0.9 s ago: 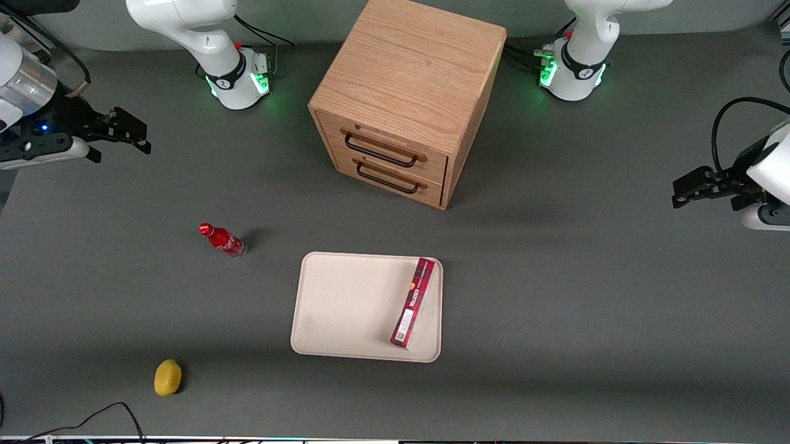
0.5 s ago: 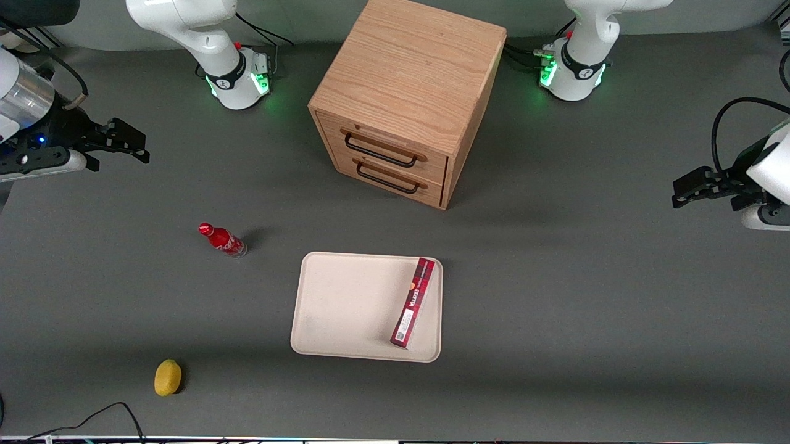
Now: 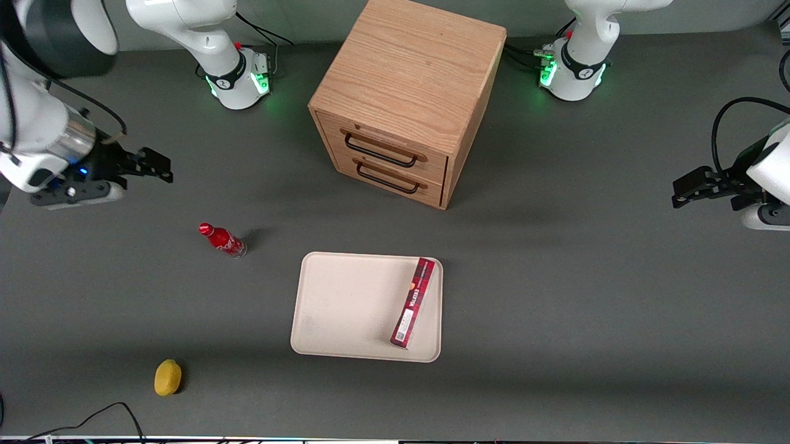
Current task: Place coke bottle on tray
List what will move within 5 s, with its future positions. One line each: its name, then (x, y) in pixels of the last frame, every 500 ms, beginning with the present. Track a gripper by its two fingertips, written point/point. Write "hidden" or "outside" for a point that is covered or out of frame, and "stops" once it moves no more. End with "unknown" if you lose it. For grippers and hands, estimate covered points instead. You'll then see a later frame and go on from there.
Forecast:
red coke bottle: (223, 241) (223, 241) (223, 241) (223, 241) (218, 228) (163, 176) (201, 209) (255, 256) (304, 299) (305, 311) (306, 317)
gripper: (128, 185)/(170, 179) (173, 214)/(209, 209) (187, 227)/(221, 222) (198, 229)/(218, 226) (200, 220)/(212, 218) (133, 161)/(148, 159) (123, 170)/(139, 168) (251, 244)/(265, 245) (286, 288)/(299, 291) (290, 305)/(302, 308) (278, 308)/(306, 314)

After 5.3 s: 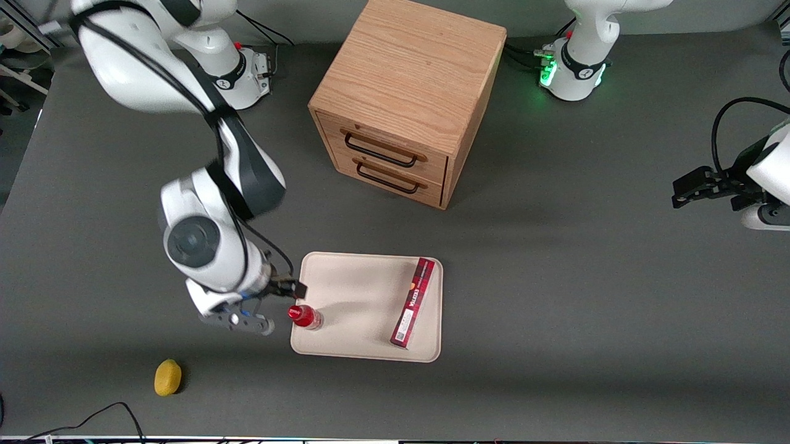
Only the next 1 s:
gripper: (258, 287)/(297, 295) (151, 176)/(195, 176) (99, 127)/(145, 125)

